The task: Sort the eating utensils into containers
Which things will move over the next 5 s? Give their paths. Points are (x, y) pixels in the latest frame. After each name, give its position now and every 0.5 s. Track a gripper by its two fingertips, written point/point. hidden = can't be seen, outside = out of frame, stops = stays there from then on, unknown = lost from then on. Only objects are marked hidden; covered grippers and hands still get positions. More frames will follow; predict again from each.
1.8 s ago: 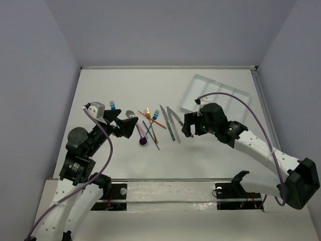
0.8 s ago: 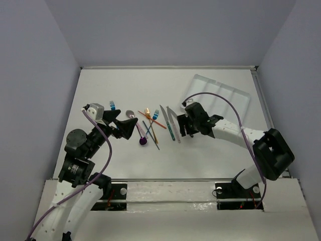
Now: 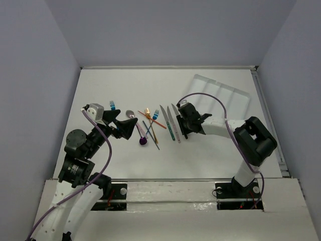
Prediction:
black-handled knife: (180, 121) (179, 117) (189, 86) (191, 90) (193, 94) stops
pink-handled knife: (174, 125) (174, 125) (174, 125) (174, 125) (174, 125) (174, 125) (174, 125) (174, 124) (184, 107) (194, 88) hidden
right gripper: (183, 134)/(187, 133) (184, 131)/(187, 130) (187, 103)/(189, 103) (187, 99)/(191, 102) (187, 96)/(193, 100) (172, 118)/(179, 119) (173, 131)/(179, 131) (176, 134)/(180, 133) (183, 119)/(186, 119) (190, 101)/(193, 102) (187, 100)/(193, 103)

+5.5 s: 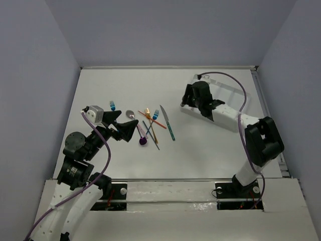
green-handled knife: (168, 123) (168, 123) (168, 123) (169, 122) (175, 102) (194, 88) (198, 89) (196, 94) stops
right gripper: (183, 103)/(192, 106) (170, 129)/(177, 129) (169, 138)/(176, 137) (172, 137)/(175, 136) (175, 121)/(179, 121) (188, 104)/(191, 105) (190, 101)/(194, 104) (187, 101)/(194, 105) (163, 115)/(171, 117) (157, 120)/(163, 123) (157, 123)/(161, 125)

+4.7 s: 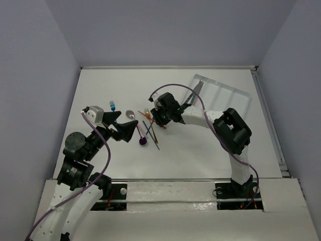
orange chopstick: (152, 119) (153, 119) (153, 116) (197, 92) (209, 98) (205, 101) stops
dark blue chopstick: (151, 135) (150, 135) (149, 136) (149, 136) (149, 136) (149, 136) (149, 136) (149, 136) (149, 136) (151, 134) (167, 116)
right gripper: (155, 122)/(160, 126) (157, 123)/(161, 125) (160, 124)/(163, 125) (196, 107)/(199, 108) (205, 107)/(208, 109) (201, 103)/(208, 107) (169, 122)/(177, 125) (152, 138)/(158, 138) (149, 143)/(154, 142) (153, 142)/(156, 141) (169, 124)/(172, 124)

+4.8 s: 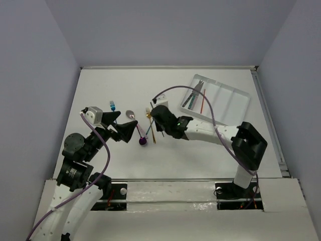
dark blue chopstick: (157, 119) (187, 109) (209, 101) stops
gold fork: (151, 125) (151, 125) (151, 125) (151, 125) (151, 125) (151, 125) (153, 118) (173, 104) (218, 95) (223, 102) (223, 103)
right gripper: (160, 130)/(162, 130) (186, 112)/(190, 114) (202, 99)/(208, 103) (177, 107)/(186, 109) (160, 123)/(167, 124) (151, 133)/(155, 133) (154, 128)/(157, 127) (173, 115)/(176, 115) (213, 103)/(216, 105) (217, 101)/(222, 105) (184, 106)/(192, 110)

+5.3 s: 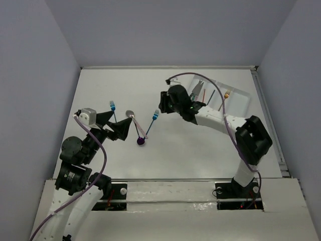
blue fork: (115, 117) (115, 117) (115, 117) (116, 119) (118, 125) (121, 124) (172, 107) (216, 94) (225, 99) (219, 101) (217, 101)
left gripper: (114, 111)/(132, 117) (94, 113)/(113, 110) (95, 113)/(114, 110) (96, 113)/(115, 110) (96, 113)/(116, 111) (96, 113)/(116, 111) (98, 113)/(118, 113) (101, 113)/(120, 115) stops
right gripper: (160, 111)/(169, 113) (117, 122)/(123, 123) (114, 125)/(120, 125) (119, 129)/(122, 128) (122, 135)/(125, 134) (127, 136)/(130, 135) (172, 118)/(175, 118) (211, 104)/(214, 105) (214, 106)/(219, 108) (190, 106)/(198, 109) (162, 118)/(170, 120)

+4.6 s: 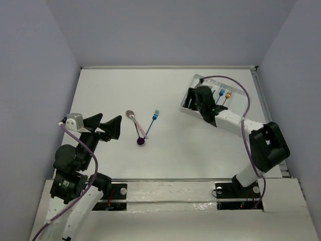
pink-handled silver spoon: (137, 124) (137, 124) (137, 124) (137, 122) (168, 111) (233, 96) (240, 106) (239, 110) stops
left gripper: (102, 113)/(121, 115) (103, 113)/(122, 115) (103, 113)/(122, 115) (103, 113)/(122, 115) (104, 114)/(123, 118) (106, 117)/(124, 122) (105, 117)/(123, 124) (105, 117)/(123, 122) (103, 116)/(122, 120) (100, 115)/(119, 118) (100, 115)/(119, 118)
right gripper: (184, 106)/(193, 109) (154, 122)/(161, 124) (139, 131)/(144, 132) (141, 131)/(145, 131) (170, 124)/(174, 123) (228, 112)/(232, 113) (231, 109)/(237, 113) (204, 110)/(213, 114) (163, 123)/(171, 124) (136, 138)/(142, 137) (138, 140)/(142, 139)

